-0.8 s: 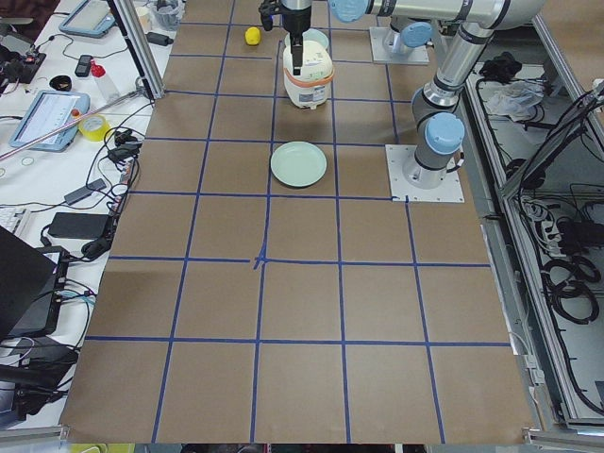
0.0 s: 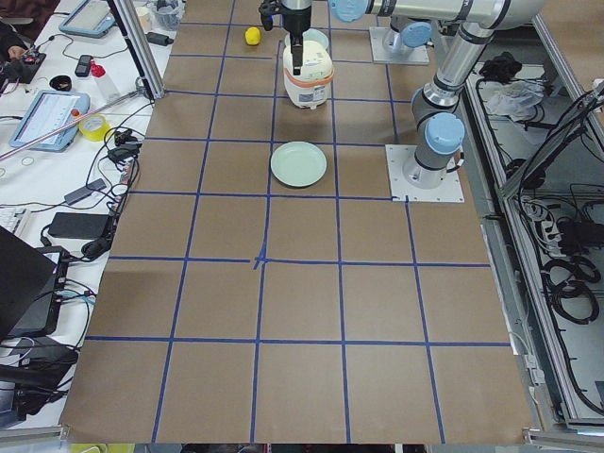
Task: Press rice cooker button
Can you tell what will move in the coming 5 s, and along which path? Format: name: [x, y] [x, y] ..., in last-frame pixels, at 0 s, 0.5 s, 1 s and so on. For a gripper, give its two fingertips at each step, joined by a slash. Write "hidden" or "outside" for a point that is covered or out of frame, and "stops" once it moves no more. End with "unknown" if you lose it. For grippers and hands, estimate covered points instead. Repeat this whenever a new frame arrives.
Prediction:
right gripper: [296, 23]/[298, 23] [296, 24]/[298, 24] [296, 25]/[298, 25] [296, 29]/[298, 29] [296, 35]/[298, 35] [296, 40]/[298, 40] [296, 45]/[298, 45] [296, 48]/[298, 48] [296, 51]/[298, 51] [296, 53]/[298, 53] [296, 56]/[298, 56]

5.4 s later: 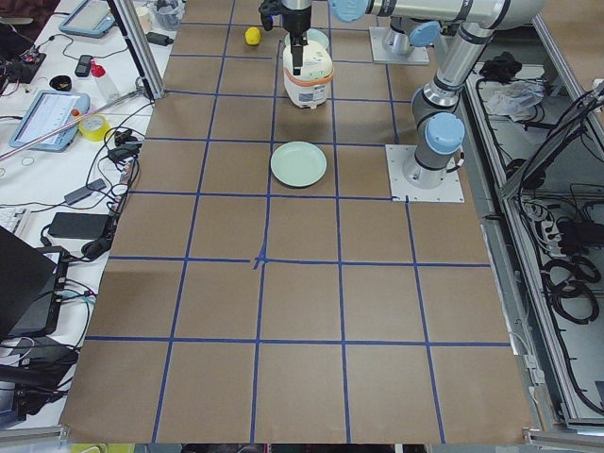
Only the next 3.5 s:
right gripper: [296, 58]/[298, 58] [296, 53]/[298, 53] [296, 48]/[298, 48] [296, 42]/[298, 42] [296, 35]/[298, 35] [296, 28]/[298, 28] [296, 21]/[298, 21] [296, 16]/[298, 16]

